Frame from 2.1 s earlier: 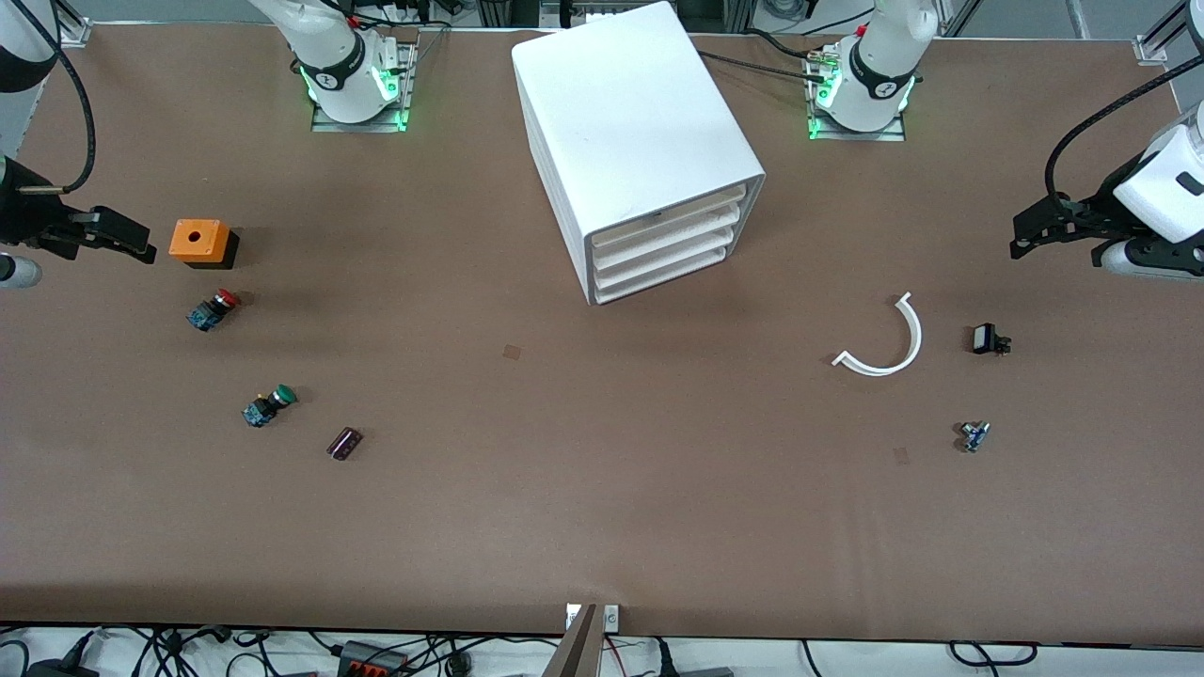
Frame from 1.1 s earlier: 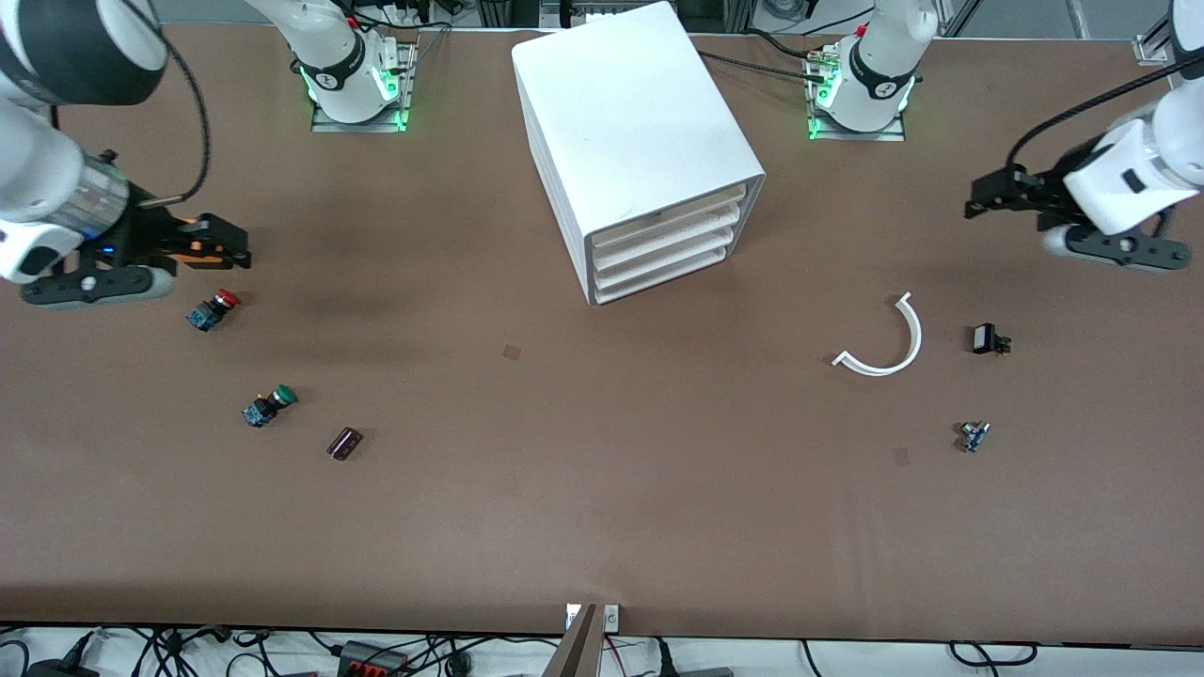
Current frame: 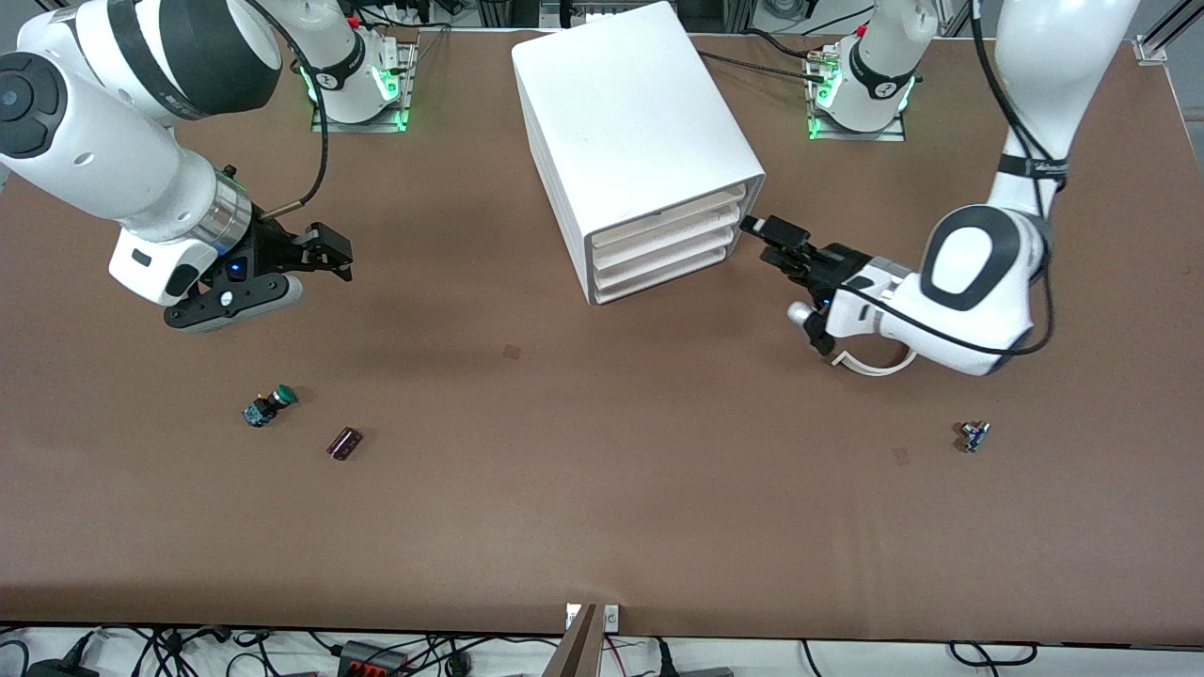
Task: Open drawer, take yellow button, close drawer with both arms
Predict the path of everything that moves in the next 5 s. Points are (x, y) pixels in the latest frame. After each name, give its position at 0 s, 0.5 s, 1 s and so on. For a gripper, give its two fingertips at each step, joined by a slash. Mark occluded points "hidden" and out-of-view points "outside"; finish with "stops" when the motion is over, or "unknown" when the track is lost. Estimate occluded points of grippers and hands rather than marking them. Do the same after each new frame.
white drawer: (649, 165) (649, 165) (649, 165) (654, 178) (684, 237) (687, 245) stops
yellow push button: hidden hidden hidden (653, 207) (684, 263) (687, 272) stops
robot's left gripper: (742, 221)/(759, 250) (712, 204)/(716, 232) (698, 190)/(698, 203) (699, 199)/(699, 202) (735, 264)/(735, 268) (742, 274)/(742, 291) (787, 273)/(797, 306) (841, 278)/(877, 306) (883, 289)/(935, 313) (894, 315)/(947, 337) (887, 331)/(941, 352)
robot's right gripper: (278, 296)/(344, 277) (281, 301)/(348, 281) (322, 305)/(388, 284) (398, 299)/(466, 281) (468, 306)/(536, 285) (551, 299)/(616, 274) (633, 281)/(694, 258) (654, 289)/(711, 266) (662, 288)/(712, 268) (668, 296)/(711, 278) (677, 292)/(701, 282)

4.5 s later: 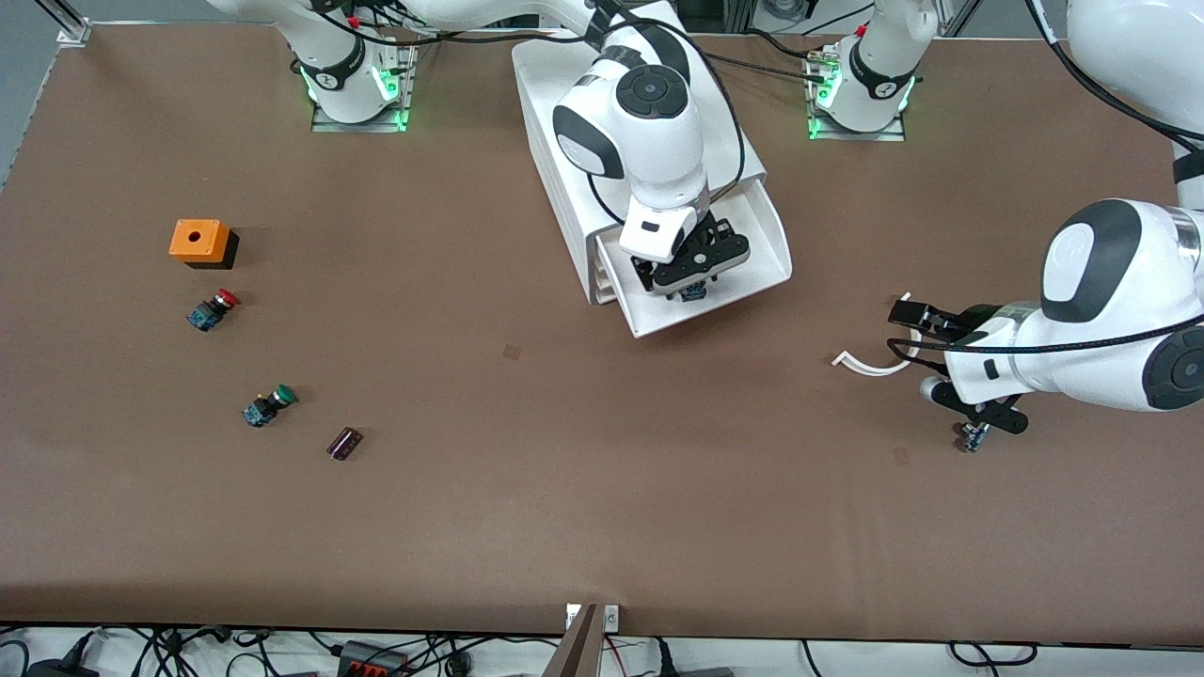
white drawer: (689, 248) (689, 248) (689, 248) (689, 248) (683, 236) (667, 205) (657, 184) (651, 171) stops
yellow push button: (689, 275) (687, 275) (568, 311) (401, 366) (364, 370) (370, 368) (381, 364) (396, 360) stops
robot's left gripper: (893, 315)/(947, 337) (887, 331)/(941, 352) (843, 347)/(902, 352) (739, 350)/(794, 342) (696, 313)/(749, 304) (671, 271)/(723, 261) (661, 246)/(714, 239) (658, 239)/(710, 233) (731, 295)/(786, 292) (865, 304)/(928, 314) (981, 298)/(1051, 315)
robot's right gripper: (668, 296)/(711, 279) (677, 292)/(701, 282) (544, 335)/(574, 330) (369, 390)/(398, 387) (354, 385)/(378, 379) (353, 381)/(375, 373) (376, 371)/(397, 363) (385, 369)/(406, 361) (342, 385)/(394, 368) (271, 383)/(334, 369) (193, 346)/(264, 339)

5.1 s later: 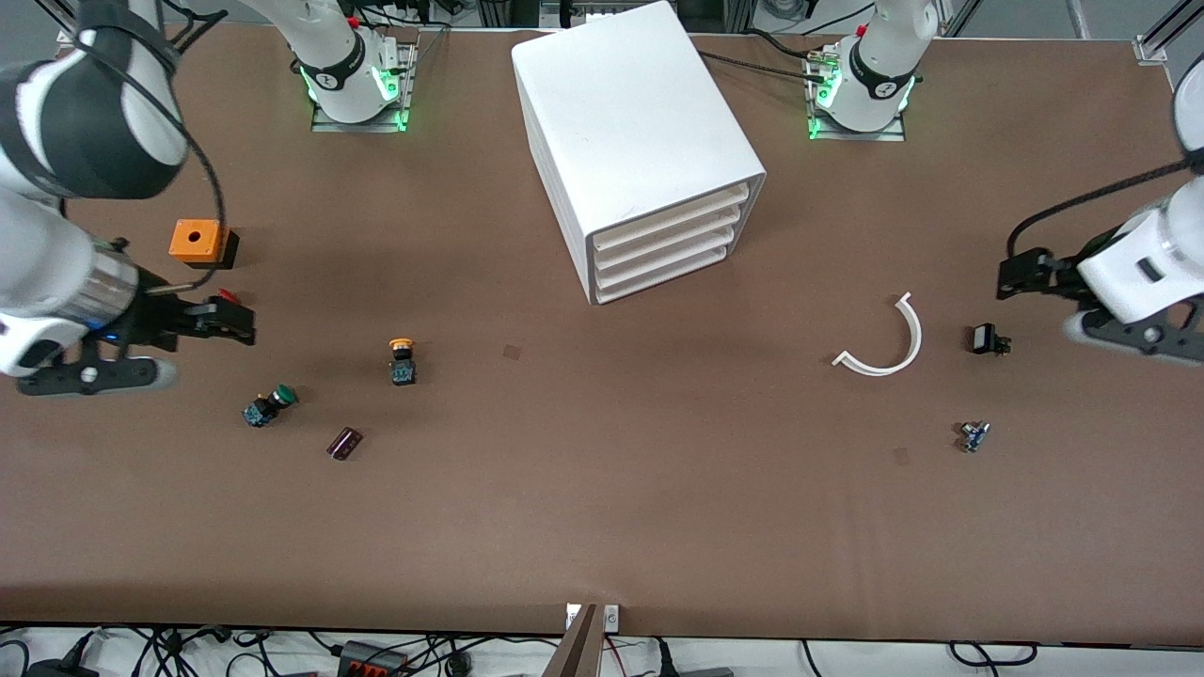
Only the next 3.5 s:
robot's left gripper: (999, 292)/(1073, 308) (1012, 276)/(1089, 287) (1010, 246)/(1085, 257) stops
robot's right gripper: (176, 344)/(247, 339) (43, 320)/(116, 327) (38, 304)/(112, 309) (57, 283)/(130, 287) (60, 271)/(132, 275) stops

